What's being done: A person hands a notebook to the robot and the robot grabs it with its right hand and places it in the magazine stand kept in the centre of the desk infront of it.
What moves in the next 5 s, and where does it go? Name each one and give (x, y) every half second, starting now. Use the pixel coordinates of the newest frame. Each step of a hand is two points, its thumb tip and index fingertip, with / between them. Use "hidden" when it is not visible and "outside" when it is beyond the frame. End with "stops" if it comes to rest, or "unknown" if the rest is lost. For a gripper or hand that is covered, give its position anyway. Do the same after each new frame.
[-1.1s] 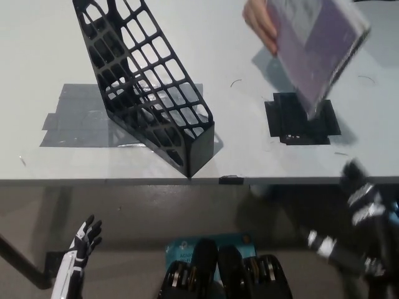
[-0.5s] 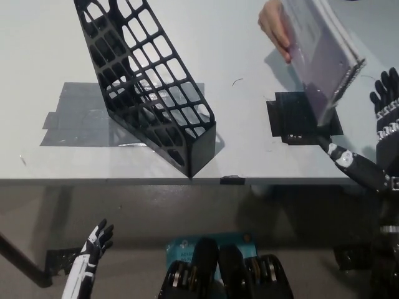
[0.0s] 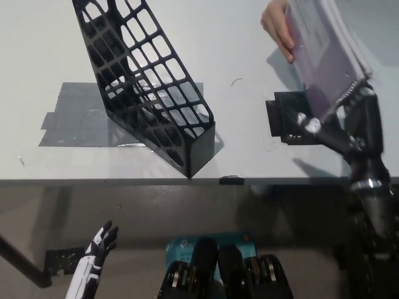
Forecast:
purple spiral notebook: (325, 44) (314, 47) (304, 50) (290, 53) (287, 37) (291, 8) (247, 7) (211, 19) (225, 7) (251, 1) (241, 1)
left robot hand: (116, 244)/(111, 221) (118, 244)/(115, 221) (119, 243)/(116, 221) (117, 243)/(114, 220) (118, 243)/(114, 219) (119, 242)/(115, 218) (119, 240)/(114, 215) (121, 241)/(115, 214) (121, 240)/(116, 213) (123, 241)/(118, 214) (126, 240)/(120, 213)
right robot hand: (286, 110)/(363, 84) (272, 78)/(340, 53) (271, 77)/(327, 52) (271, 69)/(312, 45) (285, 42)/(316, 27) (307, 7)/(333, 4) (250, 0)/(279, 0) (210, 7)/(242, 0) (218, 0)/(249, 0) (241, 0)/(271, 0) (227, 0)/(259, 0)
human hand: (308, 27)/(293, 47) (287, 28)/(271, 49) (277, 33)/(262, 54) outside outside outside outside outside outside outside outside

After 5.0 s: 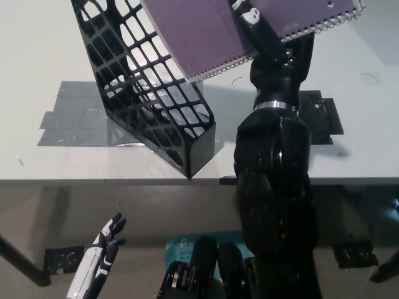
purple spiral notebook: (241, 1) (224, 2) (219, 6) (198, 22) (178, 39) (170, 49) (157, 61) (142, 84) stops
left robot hand: (126, 240)/(120, 213) (127, 239)/(122, 211) (127, 237)/(123, 209) (128, 234)/(123, 205) (129, 230)/(124, 201) (130, 226)/(126, 198) (131, 222)/(127, 194) (130, 220)/(127, 190) (125, 222)/(129, 185) (128, 237)/(132, 202) (130, 255)/(134, 222)
right robot hand: (227, 0)/(259, 0) (210, 0)/(242, 0) (206, 0)/(238, 0) (184, 12)/(219, 3) (164, 31)/(204, 11) (165, 32)/(209, 13) (159, 23)/(209, 2) (134, 43)/(192, 0) (162, 36)/(233, 0) (254, 137)/(323, 65) (302, 242)/(362, 163)

